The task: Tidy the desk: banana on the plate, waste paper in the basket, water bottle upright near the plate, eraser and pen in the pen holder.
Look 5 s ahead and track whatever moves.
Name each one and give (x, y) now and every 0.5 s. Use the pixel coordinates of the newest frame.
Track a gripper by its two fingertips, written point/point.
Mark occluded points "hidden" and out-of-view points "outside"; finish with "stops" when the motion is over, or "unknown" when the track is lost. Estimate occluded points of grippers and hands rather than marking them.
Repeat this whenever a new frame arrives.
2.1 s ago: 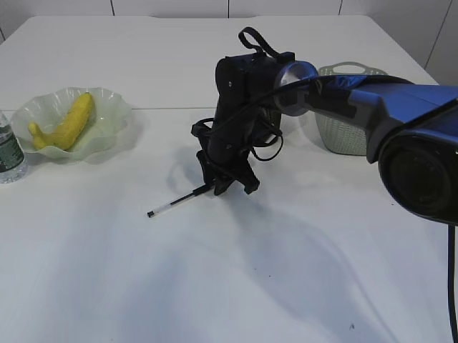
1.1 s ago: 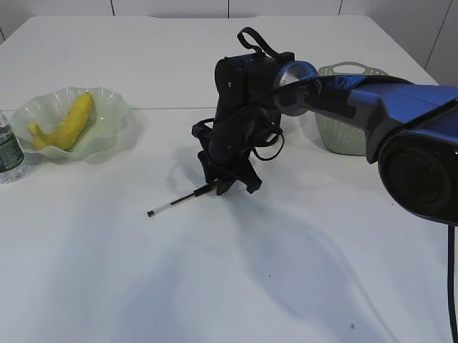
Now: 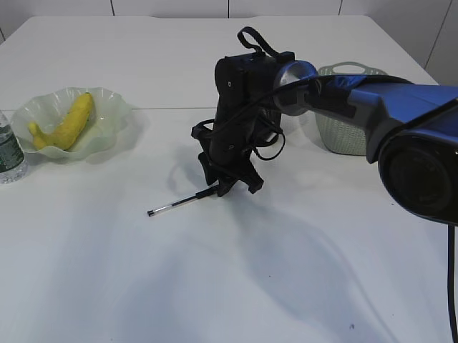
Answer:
black and clear pen: (188, 200) (188, 200) (189, 202) (192, 205) (197, 189) (204, 171) (214, 160) (234, 140) (256, 100) (266, 68) (271, 39)
robot's right gripper: (213, 184)/(223, 193) (213, 185)/(223, 194) (216, 188)/(221, 193) (216, 188)/(221, 193) (222, 168)/(227, 173) (223, 152)/(228, 155) (231, 139)/(237, 142) (251, 110)/(257, 113) (267, 72)/(273, 74) (272, 27)/(279, 28) outside

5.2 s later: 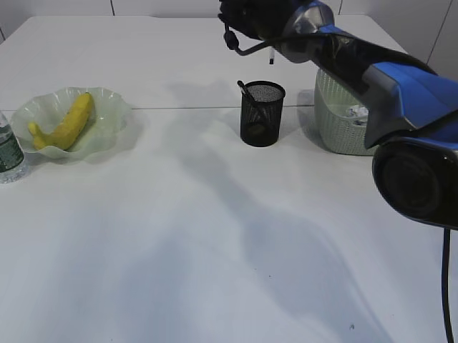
black and clear pen: (273, 30) hidden hidden hidden hidden hidden hidden (259, 99) stops
robot's right gripper: outside (266, 15)/(272, 13) (265, 30)/(271, 29) (262, 52)/(268, 51) (264, 52)/(270, 51) (263, 51)/(268, 50) (255, 49)/(264, 48) (262, 45)/(272, 44) outside outside outside

